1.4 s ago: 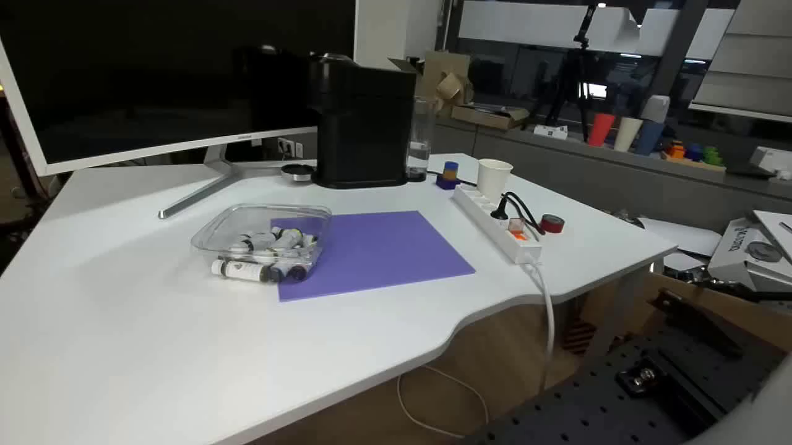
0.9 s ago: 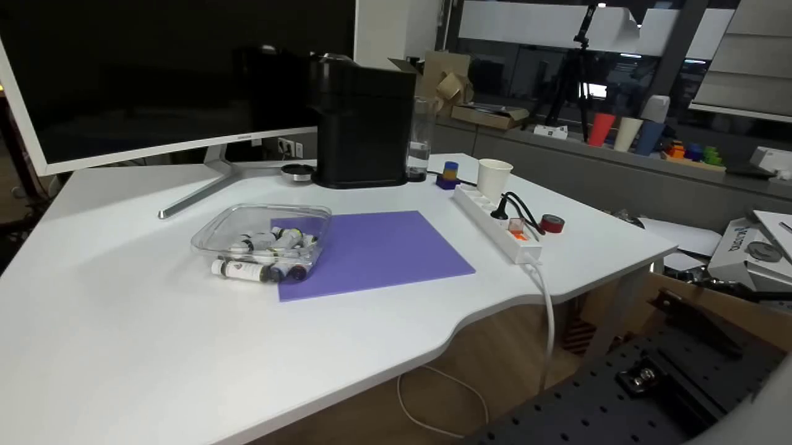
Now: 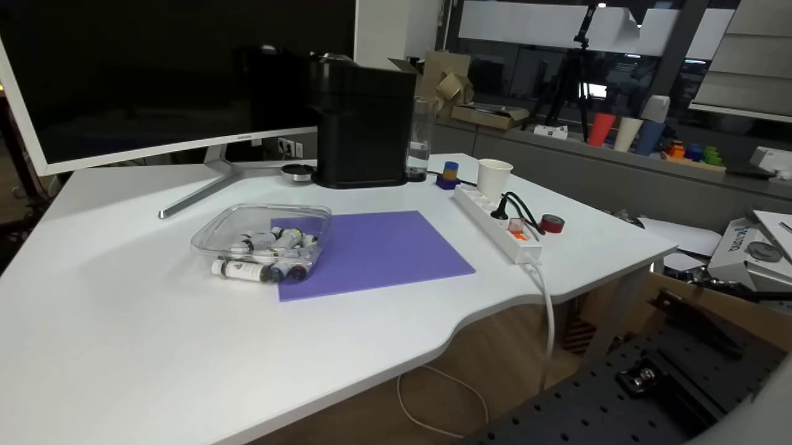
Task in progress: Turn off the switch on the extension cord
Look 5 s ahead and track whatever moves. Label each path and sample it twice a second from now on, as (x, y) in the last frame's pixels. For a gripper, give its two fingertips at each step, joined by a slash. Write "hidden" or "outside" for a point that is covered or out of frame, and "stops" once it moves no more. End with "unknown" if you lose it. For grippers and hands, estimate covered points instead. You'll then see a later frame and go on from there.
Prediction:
gripper: outside (544, 43)/(492, 66) (536, 75)/(485, 94) (539, 107)/(489, 125) (527, 161)/(505, 168) (523, 190)/(523, 190) (527, 201)/(526, 201) (547, 209)/(546, 209) (538, 216)/(537, 216) (525, 221)/(524, 221) (520, 228)/(520, 228)

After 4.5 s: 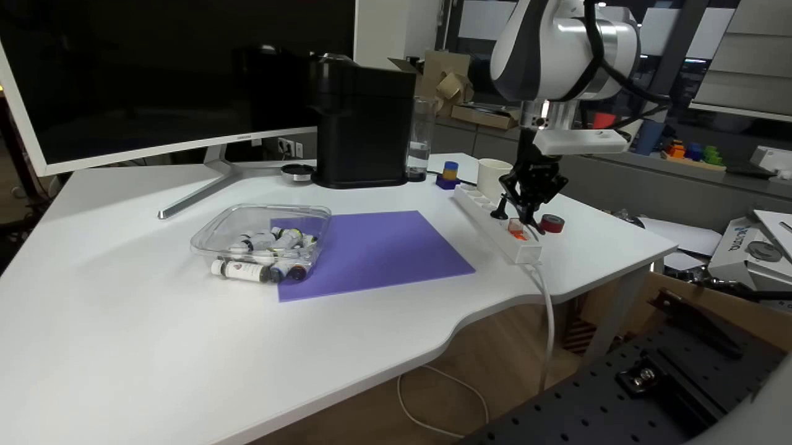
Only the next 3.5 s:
gripper: (525, 221)/(525, 221) (521, 227)/(520, 227) (518, 233)/(517, 233) (516, 234)/(516, 234) (513, 233)/(513, 233) (516, 211)/(511, 212) (534, 162)/(508, 171) (557, 144)/(511, 157)

